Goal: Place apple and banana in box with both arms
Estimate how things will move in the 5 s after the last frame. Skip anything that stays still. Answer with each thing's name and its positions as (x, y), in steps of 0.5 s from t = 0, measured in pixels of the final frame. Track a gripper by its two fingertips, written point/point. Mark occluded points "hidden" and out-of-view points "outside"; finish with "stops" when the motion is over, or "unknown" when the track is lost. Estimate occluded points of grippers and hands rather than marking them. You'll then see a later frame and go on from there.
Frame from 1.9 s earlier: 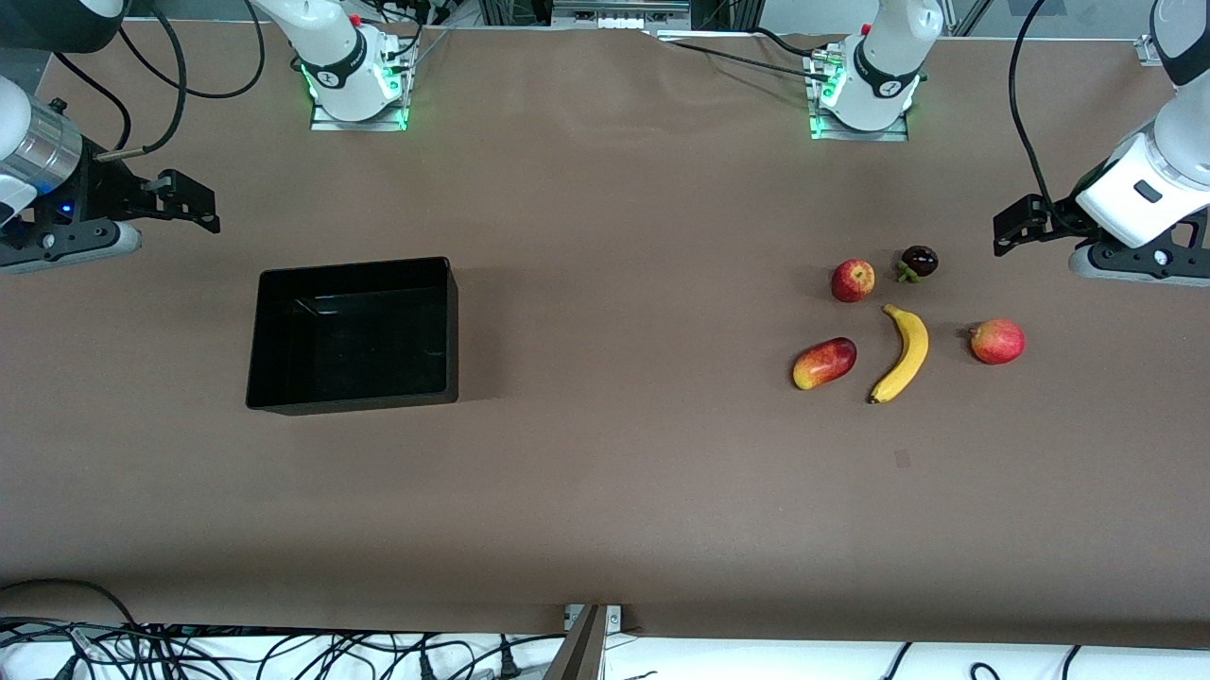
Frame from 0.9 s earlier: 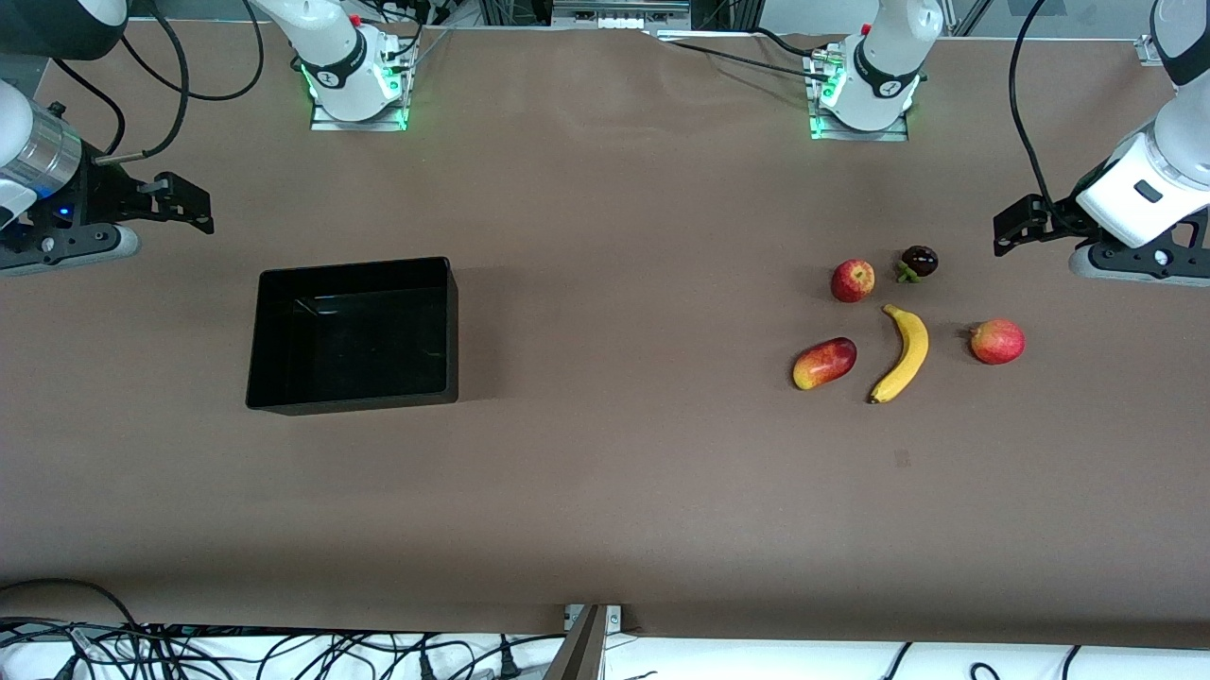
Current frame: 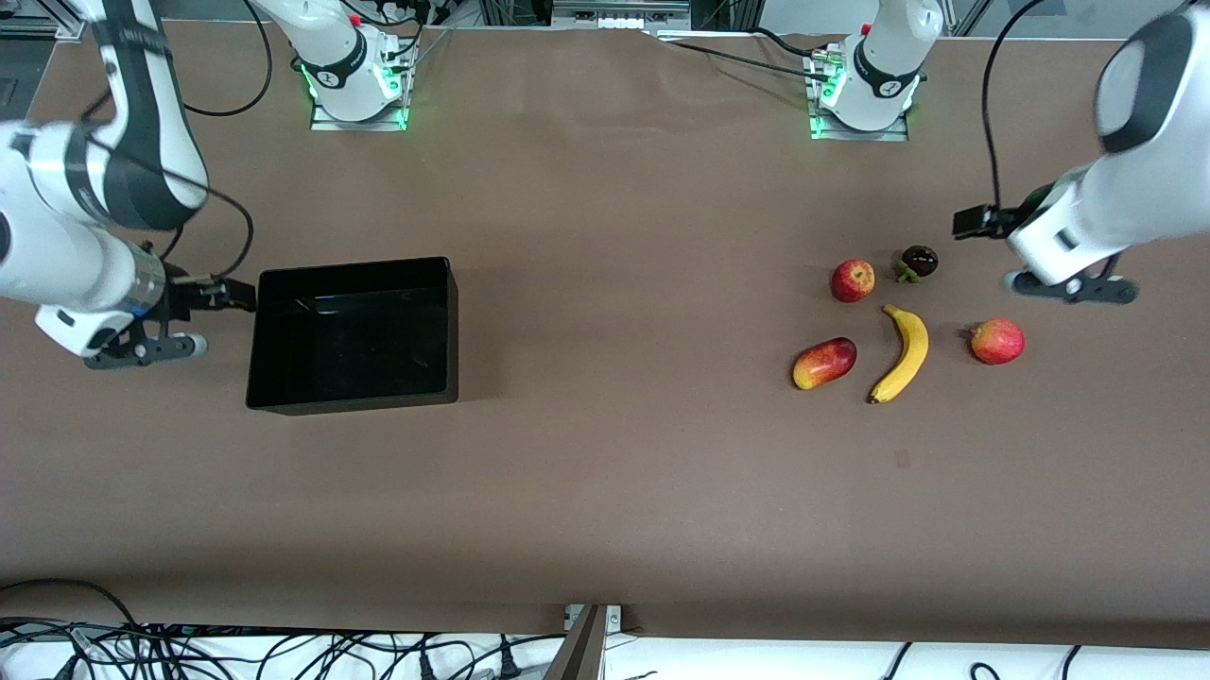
black box: (354, 336) (354, 336) (362, 337) (417, 339) (519, 334) (599, 322) (645, 315) stops
red apple: (853, 281) (853, 281) (853, 281) (853, 281) (854, 280) (855, 276) (856, 274) hidden hidden hidden (692, 285)
robot's left gripper: (961, 232)/(1030, 238) (906, 255)/(966, 256) (875, 277)/(928, 276) (845, 287)/(894, 284) (828, 285)/(875, 283) (832, 282)/(864, 281) (850, 277)/(886, 277) (780, 272)/(818, 274) (681, 288)/(716, 283) (675, 289)/(708, 284) (677, 297)/(725, 288)
robot's right gripper: (189, 313)/(250, 305) (227, 345)/(279, 340) (262, 337)/(275, 335) (306, 344)/(309, 344) (452, 324)/(455, 324) (539, 304)/(541, 304) (553, 302)/(560, 302) (502, 322)/(547, 326) (347, 334)/(410, 341) (192, 268)/(262, 268) (180, 241)/(249, 242)

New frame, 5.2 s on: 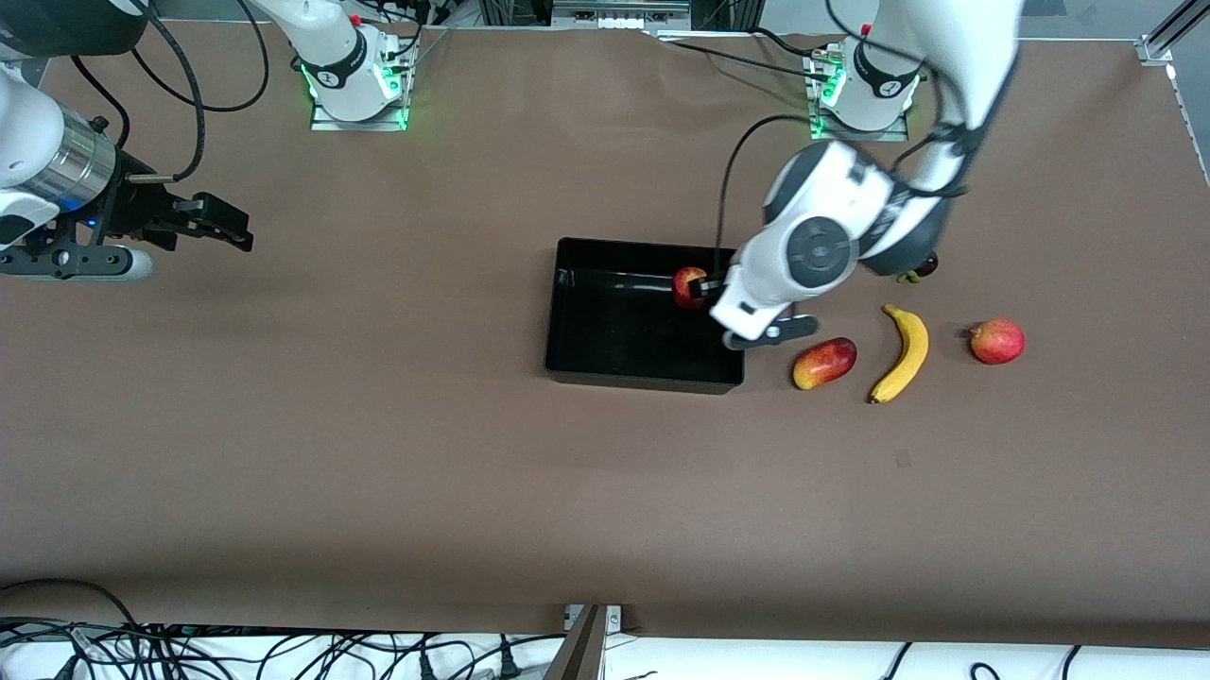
yellow banana: (904, 353) (904, 353) (904, 353) (904, 346) (905, 340) (906, 333) (804, 322) (700, 311) (611, 303) stops
robot's left gripper: (702, 290)/(754, 279) (837, 311)/(898, 313) (895, 352)/(946, 376) (901, 353)/(939, 378) (911, 361)/(927, 371) (910, 339)/(928, 351) (768, 302)/(788, 308) (640, 298)/(659, 299) (616, 297)/(634, 298) (619, 311)/(662, 309) (752, 306)/(815, 295)

